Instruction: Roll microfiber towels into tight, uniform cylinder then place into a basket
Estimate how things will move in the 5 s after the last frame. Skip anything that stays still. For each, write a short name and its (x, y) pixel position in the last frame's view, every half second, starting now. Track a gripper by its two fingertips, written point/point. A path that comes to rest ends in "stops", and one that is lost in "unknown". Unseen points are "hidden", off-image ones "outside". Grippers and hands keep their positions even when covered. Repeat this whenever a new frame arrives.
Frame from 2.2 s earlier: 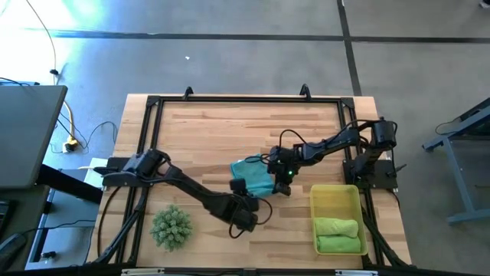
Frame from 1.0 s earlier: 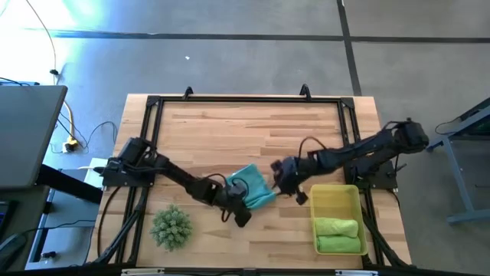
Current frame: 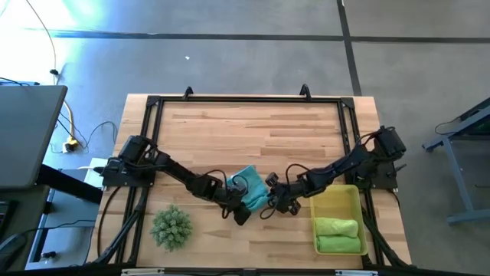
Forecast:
teal microfiber towel: (250, 188) (248, 189) (254, 191) (257, 189) (256, 188) (256, 188) (256, 188) (256, 188) (259, 191) (263, 195) (263, 193)
robot's left gripper: (246, 214)/(246, 214) (241, 212)/(242, 214) (242, 210)/(242, 215) (251, 203)/(251, 208) (247, 202)/(247, 208) (244, 204)/(245, 209) (245, 204)/(245, 209) (245, 204)/(246, 209) (250, 210)/(249, 216) (253, 207)/(253, 212) (256, 202)/(257, 208)
robot's right gripper: (271, 200)/(268, 196) (272, 200)/(272, 199) (277, 205)/(277, 205) (275, 201)/(275, 200) (274, 200)/(274, 200) (275, 199)/(269, 193) (272, 202)/(268, 196) (272, 199)/(270, 193) (274, 198)/(274, 197) (278, 205)/(278, 205) (277, 204)/(277, 204)

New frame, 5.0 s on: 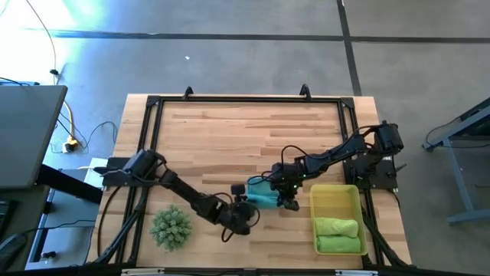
robot's right gripper: (277, 204)/(277, 204) (277, 204)/(277, 204) (278, 204)/(277, 202) (284, 211)/(279, 205) (280, 206)/(276, 200) (280, 198)/(278, 193) (283, 198)/(283, 198) (283, 200)/(283, 200) (283, 200)/(282, 198) (286, 200)/(283, 193) (284, 204)/(280, 198)

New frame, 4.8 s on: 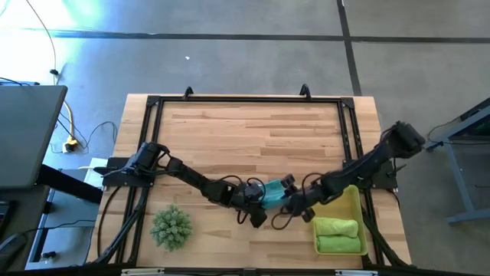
teal microfiber towel: (270, 195) (270, 195) (270, 198) (269, 201) (269, 203) (269, 204) (269, 205) (269, 204) (268, 204) (266, 204) (264, 205)
robot's left gripper: (259, 207)/(262, 212) (260, 208)/(263, 213) (262, 216)/(262, 223) (259, 204)/(259, 213) (258, 208)/(259, 211) (255, 214)/(255, 215) (254, 212)/(254, 213) (255, 212)/(255, 213) (256, 213)/(256, 214) (252, 215)/(252, 219) (248, 213)/(248, 219)
robot's right gripper: (285, 205)/(281, 199) (284, 203)/(282, 199) (283, 207)/(283, 207) (282, 210)/(282, 209) (282, 209)/(281, 209) (281, 199)/(280, 195) (285, 203)/(283, 199) (282, 217)/(279, 210) (280, 208)/(277, 199) (278, 205)/(277, 200) (278, 204)/(278, 203)

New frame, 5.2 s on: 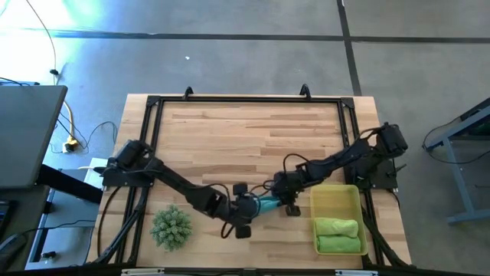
robot's left gripper: (258, 209)/(259, 216) (258, 205)/(258, 211) (253, 207)/(254, 213) (253, 205)/(254, 211) (253, 205)/(254, 211) (253, 205)/(254, 211) (253, 205)/(254, 211) (253, 205)/(255, 211) (253, 205)/(255, 211) (254, 206)/(255, 212) (248, 207)/(248, 213)
robot's right gripper: (278, 205)/(278, 205) (277, 203)/(276, 202) (278, 199)/(275, 193) (276, 206)/(273, 199) (267, 208)/(264, 198) (270, 204)/(266, 195) (279, 204)/(275, 193) (267, 212)/(264, 202) (267, 211)/(263, 201) (265, 207)/(262, 198) (266, 203)/(265, 200)

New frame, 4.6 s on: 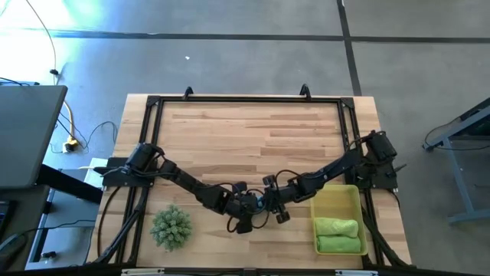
teal microfiber towel: (258, 205) (258, 205) (277, 202) (307, 200) (329, 203) (333, 212) stops
robot's left gripper: (253, 206)/(254, 212) (246, 207)/(247, 214) (244, 207)/(244, 213) (243, 205)/(244, 212) (244, 204)/(244, 211) (244, 204)/(245, 211) (245, 201)/(246, 207) (246, 193)/(247, 200) (226, 165)/(228, 172) (194, 136)/(198, 142) (176, 129)/(180, 133)
robot's right gripper: (266, 206)/(263, 199) (266, 202)/(266, 201) (279, 198)/(278, 198) (309, 196)/(309, 195) (334, 200)/(334, 199) (327, 214)/(327, 214) (331, 221)/(331, 212) (327, 205)/(327, 192) (303, 181)/(305, 168) (297, 164)/(300, 153) (298, 162)/(300, 152)

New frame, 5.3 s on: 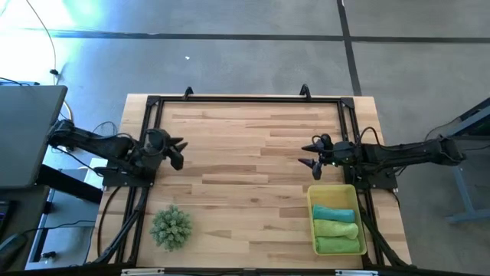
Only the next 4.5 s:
robot's left gripper: (182, 137)/(186, 141) (198, 143)/(200, 147) (197, 143)/(200, 146) (194, 139)/(197, 142) (197, 144)/(200, 148) (197, 144)/(200, 148) (197, 144)/(200, 147) (195, 141)/(198, 144) (189, 127)/(192, 130) (176, 114)/(179, 114)
robot's right gripper: (298, 159)/(301, 149) (297, 158)/(300, 148) (296, 158)/(299, 148) (297, 159)/(300, 148) (297, 163)/(299, 152) (297, 158)/(301, 147) (298, 157)/(302, 146) (305, 145)/(310, 134) (313, 129)/(320, 120) (315, 126)/(322, 118)

